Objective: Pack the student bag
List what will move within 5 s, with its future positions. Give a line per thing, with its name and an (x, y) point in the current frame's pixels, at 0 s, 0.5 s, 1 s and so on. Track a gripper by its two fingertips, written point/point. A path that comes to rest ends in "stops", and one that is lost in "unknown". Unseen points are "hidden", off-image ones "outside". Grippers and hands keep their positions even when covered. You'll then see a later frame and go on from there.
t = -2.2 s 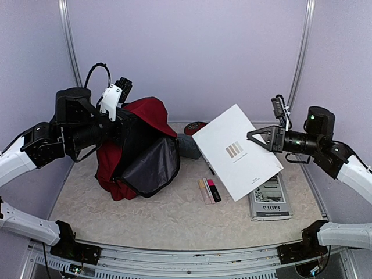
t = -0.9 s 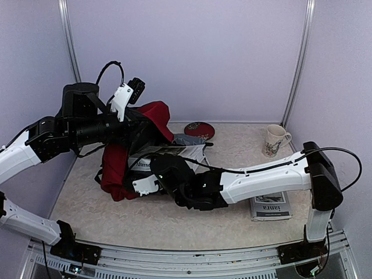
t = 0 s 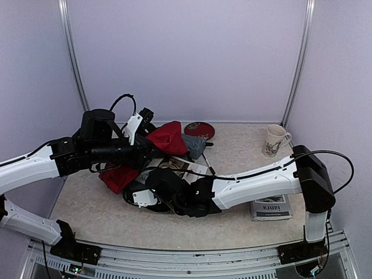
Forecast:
red backpack: (143, 165) (149, 173) (148, 172) (147, 171) (145, 172) (143, 175) (144, 176) (142, 174) (140, 171) (140, 170) (145, 172)
white book with coffee photo: (173, 173) (169, 189) (167, 189) (165, 190) (165, 191) (168, 196) (165, 195) (161, 193) (163, 187) (163, 173) (165, 176)
robot's left gripper: (161, 149)/(161, 149) (168, 184)/(169, 184) (165, 179)/(165, 180) (170, 178)/(170, 178) (166, 171)/(166, 172) (160, 183)/(161, 183) (159, 188)/(159, 189) (156, 183)/(157, 183) (152, 159)/(152, 159) (158, 148)/(159, 149) (158, 144)/(158, 144)
robot's right gripper: (156, 195)/(153, 172) (161, 220)/(165, 196) (206, 207)/(219, 205) (184, 209)/(194, 211) (175, 190)/(186, 196) (189, 200)/(202, 210) (176, 194)/(188, 204) (171, 190)/(173, 193) (182, 189)/(183, 193) (175, 172)/(176, 175) (182, 176)/(184, 179)

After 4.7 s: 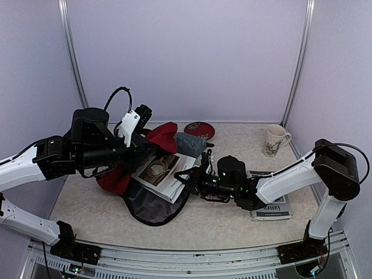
red backpack: (142, 172) (148, 172) (146, 169) (153, 172) (154, 171) (148, 172) (145, 174) (146, 176) (145, 177) (149, 181) (153, 186)
white book with coffee photo: (163, 175) (167, 177) (166, 182) (161, 177) (151, 171) (145, 170) (146, 171) (146, 172) (146, 173) (148, 177) (149, 180)
grey ianra book: (269, 195) (269, 195) (269, 195) (269, 195) (269, 195) (269, 195) (269, 195) (267, 196) (243, 199) (236, 199) (232, 198)
pink and black highlighter: hidden hidden hidden hidden (217, 189) (217, 189) (217, 189) (217, 189) hidden hidden (206, 192)
slim pale pink highlighter: hidden hidden hidden (209, 191) (209, 191) (209, 191) (209, 191) (209, 191) hidden hidden (201, 194)
robot's left gripper: (157, 146)/(157, 146) (155, 136)/(155, 136) (150, 128)/(150, 128) (175, 152)/(175, 152) (147, 129)/(147, 129) (134, 130)/(134, 130) (136, 132)/(136, 132) (137, 133)/(137, 133) (138, 135)/(138, 135) (141, 140)/(142, 140) (165, 167)/(165, 167)
robot's right gripper: (176, 175)/(178, 178) (181, 178)/(183, 182) (180, 184)/(182, 188) (165, 167)/(167, 170) (152, 172)/(168, 179) (186, 169)/(206, 170) (243, 199)/(266, 193) (256, 201)/(259, 199) (228, 207)/(231, 205) (206, 195)/(225, 190) (244, 197)/(262, 201)

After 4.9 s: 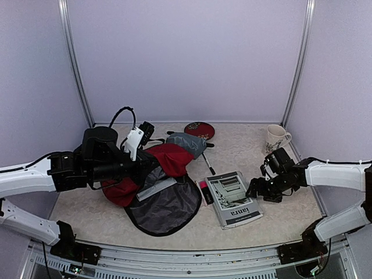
red backpack: (153, 186) (156, 188) (157, 190) (155, 190) (149, 186) (143, 183) (139, 179) (137, 178) (138, 182) (138, 183) (141, 187)
white book with coffee photo: (149, 180) hidden hidden hidden hidden (145, 186) (143, 184) (140, 183) (139, 186) hidden hidden
grey ianra book: (233, 199) (226, 196) (219, 192) (213, 190) (205, 193) (196, 197) (182, 203) (166, 204) (157, 195) (151, 198) (147, 196)
pink and black highlighter: (206, 192) hidden hidden hidden hidden hidden hidden hidden hidden (195, 185) (195, 185)
white pen with black cap: (209, 163) (209, 163) (211, 163) (215, 161) (216, 161) (217, 161) (217, 160) (217, 160) hidden hidden (217, 160)
robot's left gripper: (160, 160)/(161, 160) (190, 209)/(190, 209) (198, 217)/(198, 217) (199, 217)/(199, 217) (185, 170)/(185, 170) (161, 151)/(161, 152) (151, 146)/(151, 146) (151, 147)/(152, 147) (157, 159)/(157, 160) (158, 159)/(158, 160) (161, 164)/(161, 164)
robot's right gripper: (245, 195)/(263, 199) (234, 198)/(247, 203) (225, 189)/(234, 196) (223, 191)/(228, 195) (240, 182)/(243, 184) (217, 195)/(219, 195) (204, 216)/(205, 216) (180, 209)/(181, 210) (167, 200)/(168, 202) (157, 209)/(159, 211) (155, 200)/(158, 204)

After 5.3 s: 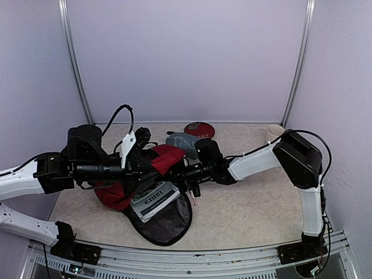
red backpack: (145, 191) (146, 191) (146, 191) (143, 188) (136, 173) (135, 175) (134, 177) stops
white book with coffee photo: (148, 198) (150, 198) (149, 198) (144, 195) (131, 179) stops
grey ianra book: (146, 191) (148, 191) (146, 191) (142, 188) (129, 170) (129, 173) (129, 175) stops
grey pencil pouch: (185, 145) (185, 145) (185, 145) (185, 145) (185, 145) (185, 145) (185, 145) (185, 145) (183, 145) (201, 149) (229, 190)
robot's left gripper: (162, 170)/(162, 170) (154, 170)/(154, 170) (150, 163)/(150, 163) (147, 154)/(147, 154) (134, 139)/(134, 139) (118, 132)/(118, 132) (119, 137)/(119, 137) (121, 140)/(121, 140) stops
robot's right gripper: (157, 179)/(163, 188) (164, 175)/(177, 182) (176, 198)/(188, 196) (158, 209)/(161, 208) (139, 183)/(143, 182) (147, 174)/(152, 167) (195, 145)/(207, 150) (189, 138)/(202, 148) (194, 149)/(194, 149) (209, 129)/(209, 129) (239, 179)/(243, 180)

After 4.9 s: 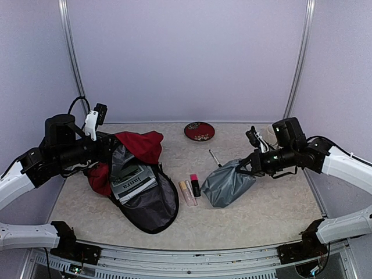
red backpack: (134, 178) (134, 179) (134, 180) (134, 181) (134, 181) (135, 180) (137, 176) (137, 173) (136, 171) (136, 172) (136, 174)
grey pencil pouch: (228, 184) (235, 217) (235, 217) (235, 217) (231, 213) (195, 199) (129, 192) (130, 178) (135, 172) (135, 171) (138, 172)
robot's left gripper: (121, 139)/(121, 139) (120, 138)/(120, 138) (120, 140)/(120, 140) (124, 143)/(124, 143) (125, 143)/(125, 143) (126, 137)/(127, 137) (132, 138)/(132, 138) (134, 140)/(134, 140) (137, 147)/(137, 147) (139, 154)/(139, 154) (141, 151)/(141, 152)
robot's right gripper: (237, 169)/(237, 169) (239, 170)/(257, 168) (221, 213)/(221, 194) (228, 224)/(224, 207) (226, 218)/(225, 216) (187, 186)/(186, 184) (124, 193)/(123, 191) (125, 169)/(125, 167) (126, 165)/(126, 164) (130, 168)/(130, 167) (136, 178)/(132, 162)

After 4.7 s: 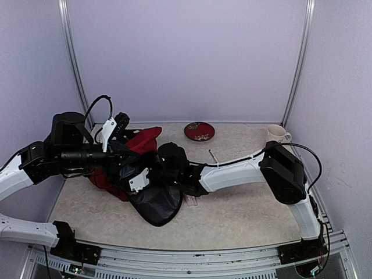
grey pencil pouch: (135, 170) (141, 173) hidden hidden (144, 171) (144, 171) (144, 171) (143, 170) (142, 169) stops
robot's left gripper: (139, 155)/(139, 156) (138, 147)/(138, 147) (138, 150)/(138, 150) (138, 155)/(138, 155) (134, 157)/(134, 157) (133, 155)/(133, 155) (133, 154)/(133, 154) (138, 157)/(138, 157) (136, 152)/(136, 152) (132, 147)/(133, 147) (126, 143)/(127, 143)
robot's right gripper: (132, 172)/(128, 157) (139, 183)/(135, 165) (134, 168)/(133, 159) (133, 169)/(132, 158) (144, 185)/(141, 167) (156, 180)/(158, 168) (166, 172)/(171, 166) (154, 160)/(160, 154) (169, 164)/(184, 152) (173, 188)/(184, 181) (171, 187)/(176, 184)

